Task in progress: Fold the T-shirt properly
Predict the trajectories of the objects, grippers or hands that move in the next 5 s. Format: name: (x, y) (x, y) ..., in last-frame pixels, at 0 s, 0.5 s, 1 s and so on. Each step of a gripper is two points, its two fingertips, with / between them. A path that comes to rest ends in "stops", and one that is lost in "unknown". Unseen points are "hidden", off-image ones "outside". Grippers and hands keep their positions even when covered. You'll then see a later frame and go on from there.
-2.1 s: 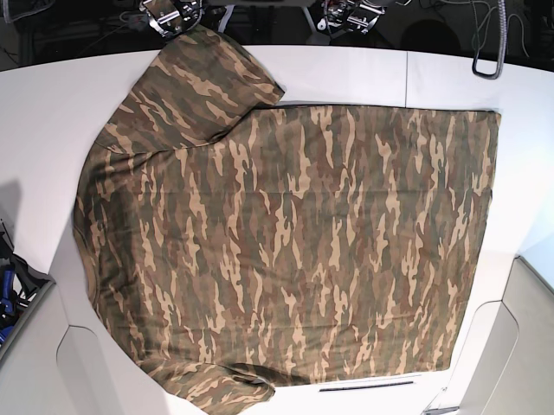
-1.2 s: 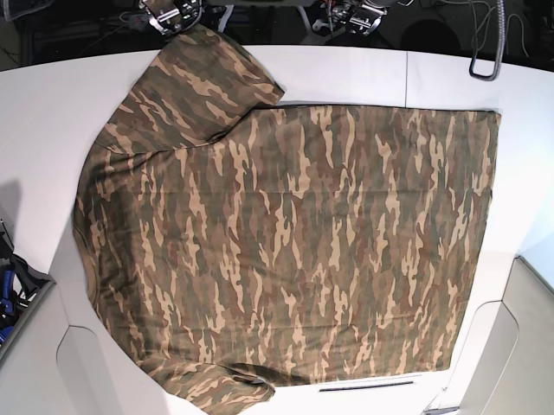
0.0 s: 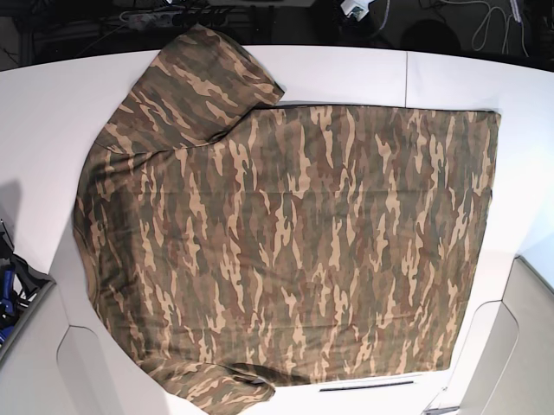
robot's left gripper: outside outside (376, 14)/(368, 10) (403, 34)/(386, 27) (403, 45)/(386, 38) (403, 47)/(386, 39) (415, 52)/(397, 44) (493, 112)/(466, 103) (515, 128)/(490, 127) (505, 120)/(483, 124) (472, 130)/(456, 130)
robot's right gripper: outside outside (165, 32)/(165, 32) (142, 75)/(119, 83) (151, 76)/(129, 79) (203, 70)/(182, 74) (202, 72)/(202, 72) (203, 72)/(202, 72) (202, 79)/(201, 79) stops

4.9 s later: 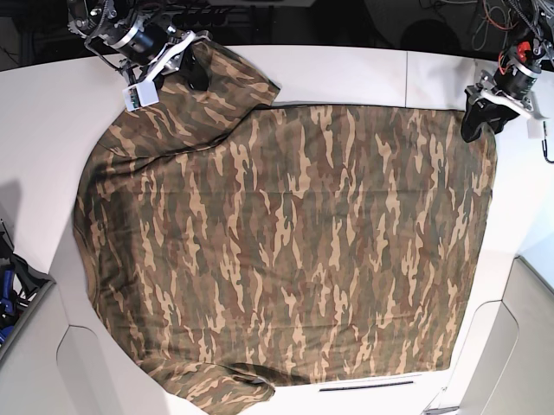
camouflage T-shirt: (279, 232) (278, 234) (277, 252) (278, 271) (279, 284) (281, 296) (279, 300) (275, 299) stops
robot's left gripper: (477, 128)/(455, 129) (461, 139)/(460, 139) (470, 177)/(469, 177) (480, 234)/(478, 234) (460, 267)/(458, 267) (461, 274)/(459, 274) (469, 279)/(452, 281) (485, 235)/(471, 239) (487, 224)/(467, 231) (483, 222)/(462, 231) (470, 241)/(448, 249)
robot's right gripper: (202, 79)/(201, 80) (202, 82)/(202, 82) (165, 157)/(164, 157) (147, 240)/(147, 241) (146, 284)/(145, 284) (144, 312)/(143, 312) (154, 298)/(135, 297) (118, 279)/(100, 274) (61, 231)/(47, 221) (86, 232)/(67, 217) (108, 245)/(87, 234)

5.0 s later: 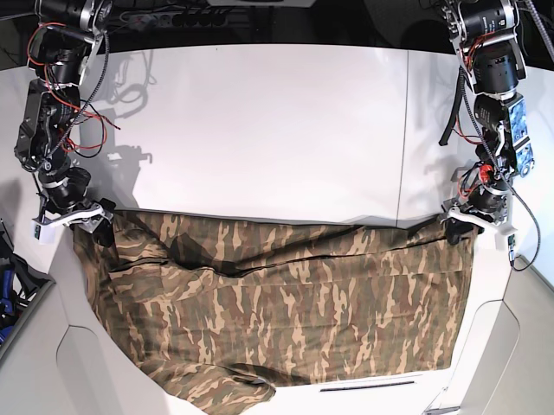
camouflage T-shirt: (274, 299) (275, 301) (265, 291) (263, 258) (261, 230) (259, 212) (257, 194) (256, 181) stops
robot's left gripper: (470, 241)/(448, 249) (463, 258)/(460, 259) (457, 247)/(455, 248) (444, 201)/(441, 201) (468, 164)/(465, 163) (456, 136)/(453, 135) (471, 122)/(468, 121) (465, 111)/(462, 110) (471, 112)/(455, 107) (534, 157)/(518, 156) (515, 216)/(498, 216)
robot's right gripper: (108, 245)/(87, 234) (101, 251)/(100, 251) (82, 238)/(81, 238) (72, 199)/(71, 199) (64, 159)/(63, 159) (48, 134)/(47, 134) (51, 123)/(50, 123) (56, 107)/(55, 107) (54, 119)/(38, 118) outside (9, 264)/outside

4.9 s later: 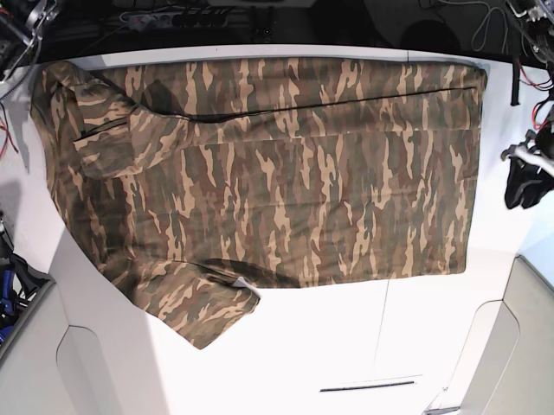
camouflage T-shirt: (255, 177) (255, 177) (255, 177) (255, 177) (255, 177) (256, 168) (249, 150) (246, 137) (244, 131) stops
robot's left gripper: (524, 208)/(506, 207) (486, 233)/(468, 235) (469, 250)/(453, 256) (458, 251)/(442, 258) (444, 263)/(443, 263) (457, 269)/(456, 269) (461, 228)/(460, 228) (454, 192)/(453, 191) (452, 174)/(451, 174) stops
robot's right gripper: outside (50, 272)/(36, 265) (89, 269)/(76, 261) (114, 274)/(103, 268) (113, 270)/(111, 269) (91, 281)/(89, 280) (68, 246)/(66, 246) (58, 201)/(56, 201) (62, 184)/(47, 181) (50, 234)/(32, 229) (123, 227)/(103, 227)

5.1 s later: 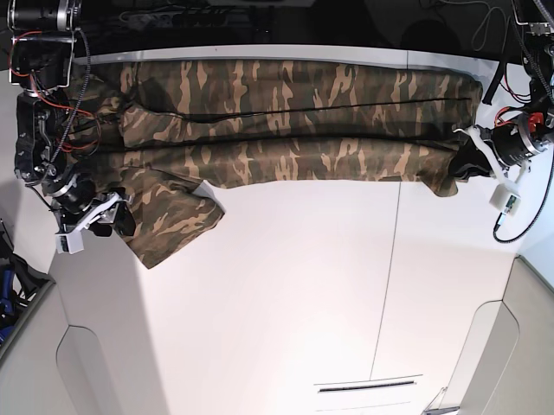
camouflage T-shirt: (244, 131) (244, 131) (243, 129) (248, 122) (248, 120) (248, 120) (249, 120) (250, 122) (250, 123) (250, 127) (246, 128)
robot's left gripper: (449, 175)/(448, 174) (443, 173)/(442, 173) (447, 170)/(446, 169) (455, 163)/(454, 163) (457, 154)/(450, 150) (466, 159)/(449, 149) (496, 156)/(471, 148) (482, 137)/(460, 133) (458, 128)/(449, 126) (460, 144)/(458, 144) (493, 162)/(491, 161)
robot's right gripper: (131, 230)/(111, 230) (131, 227)/(130, 227) (114, 228)/(113, 228) (80, 170)/(79, 170) (83, 135)/(76, 135) (53, 146)/(38, 145) (59, 146)/(59, 146) (111, 130)/(111, 130) (112, 133)/(112, 133) (86, 154)/(86, 154) (61, 161)/(53, 160)

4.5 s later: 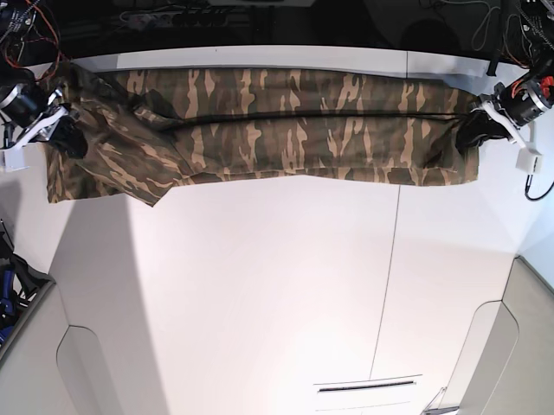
camouflage T-shirt: (250, 127) (246, 128) (242, 129) (234, 129) (227, 129) (225, 130) (224, 130) (167, 154) (144, 179) (172, 174) (205, 155)
robot's left gripper: (460, 144)/(458, 144) (493, 162)/(491, 161) (451, 172)/(448, 170) (340, 157)/(338, 154) (292, 163)/(269, 139) (292, 163)/(268, 139) (301, 165)/(277, 141) (399, 171)/(373, 155) (351, 126)/(329, 111) (323, 112)/(302, 98) (327, 118)/(308, 103)
robot's right gripper: (86, 154)/(86, 154) (61, 161)/(53, 160) (61, 161)/(53, 160) (62, 159)/(53, 158) (72, 149)/(50, 145) (119, 134)/(99, 131) (123, 133)/(121, 133) (41, 177)/(40, 177) (31, 249)/(30, 249) (203, 166)/(195, 174) (268, 135)/(245, 164)

